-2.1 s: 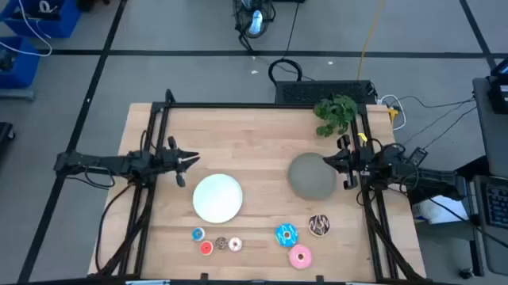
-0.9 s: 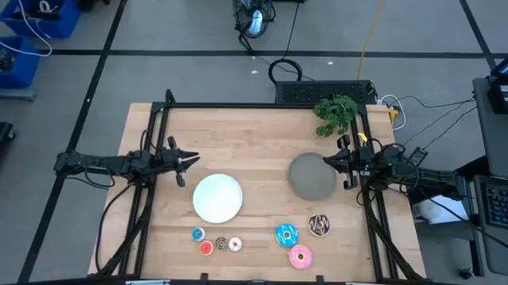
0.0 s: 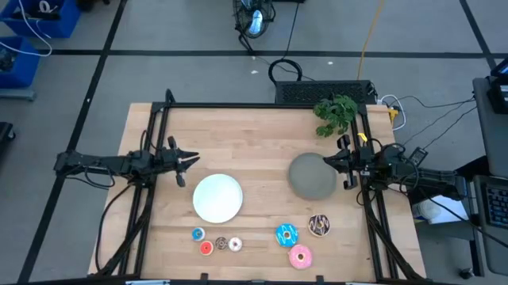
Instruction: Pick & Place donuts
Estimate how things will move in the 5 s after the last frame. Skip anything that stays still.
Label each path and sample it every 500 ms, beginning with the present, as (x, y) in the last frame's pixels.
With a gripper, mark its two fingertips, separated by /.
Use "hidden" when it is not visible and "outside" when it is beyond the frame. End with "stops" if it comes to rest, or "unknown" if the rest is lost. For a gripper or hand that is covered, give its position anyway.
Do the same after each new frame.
robot's left gripper: (200, 153)/(201, 157) (200, 153)/(201, 157) (200, 153)/(201, 157) (200, 153)/(201, 157) (200, 153)/(201, 157) (200, 153)/(201, 157) (199, 151)/(200, 154) (203, 158)/(204, 159) (193, 176)/(193, 177) (204, 215)/(204, 216) (210, 237)/(210, 238)

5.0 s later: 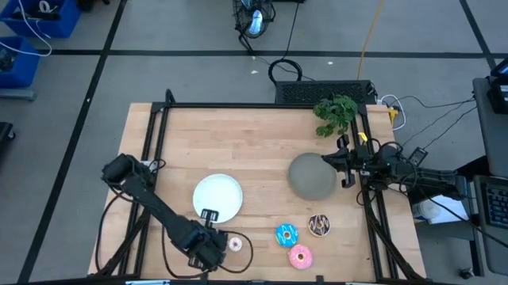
robot's left gripper: (210, 237)/(210, 238) (204, 239)/(204, 241) (211, 243)/(210, 249) (210, 240)/(207, 259) (209, 241)/(206, 260) (210, 240)/(206, 258) (211, 241)/(207, 259) (211, 241)/(207, 258) (212, 242)/(206, 258) (211, 243)/(207, 260) (211, 248)/(208, 258)

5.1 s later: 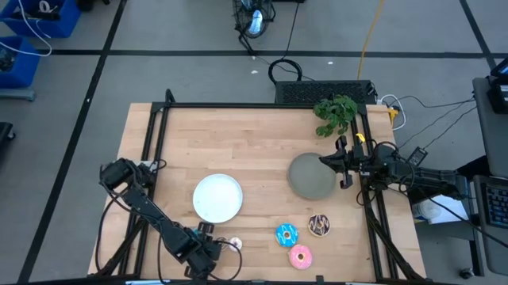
robot's left gripper: (211, 248)/(208, 258) (208, 230)/(206, 243) (218, 207)/(215, 219) (207, 172)/(208, 184) (208, 170)/(210, 181) (214, 175)/(215, 185) (223, 181)/(223, 191) (220, 182)/(220, 191) (224, 186)/(224, 195) (223, 184)/(222, 200) (227, 190)/(225, 209)

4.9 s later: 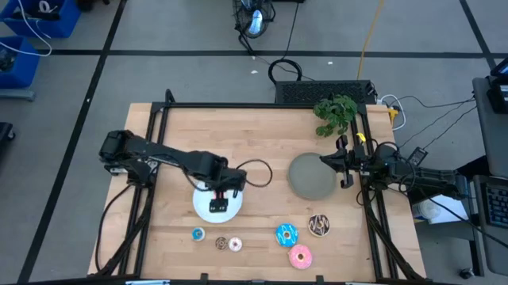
robot's left gripper: (225, 184)/(224, 203) (206, 207)/(205, 212) (200, 202)/(200, 203) (199, 214)/(199, 216) (203, 228)/(203, 230) (204, 226)/(204, 229) (201, 229)/(201, 232) (199, 226)/(199, 238) (198, 224)/(199, 242) (197, 225)/(199, 243) (201, 227)/(202, 244)

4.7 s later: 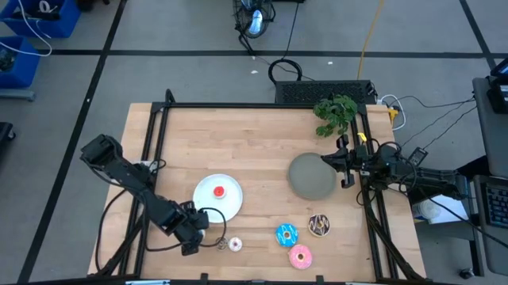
robot's left gripper: (199, 224)/(200, 241) (202, 227)/(202, 244) (201, 227)/(200, 243) (203, 231)/(202, 242) (204, 225)/(202, 238) (209, 213)/(207, 223) (203, 195)/(203, 207) (200, 198)/(201, 207) (202, 197)/(203, 206) (206, 196)/(207, 205) (209, 197)/(209, 206)

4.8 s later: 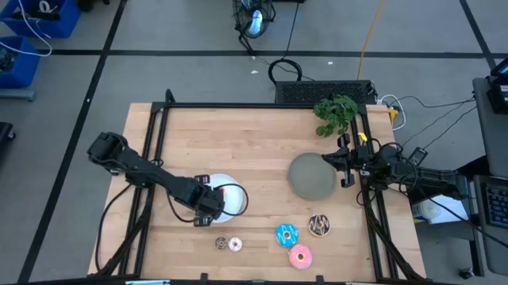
robot's left gripper: (209, 197)/(209, 207) (208, 197)/(209, 207) (208, 192)/(209, 211) (213, 193)/(215, 209) (214, 203)/(214, 204) (223, 205)/(223, 207) (218, 219)/(218, 220) (228, 240)/(228, 240) (227, 240)/(226, 243) (227, 238)/(225, 255) (225, 236)/(222, 254)

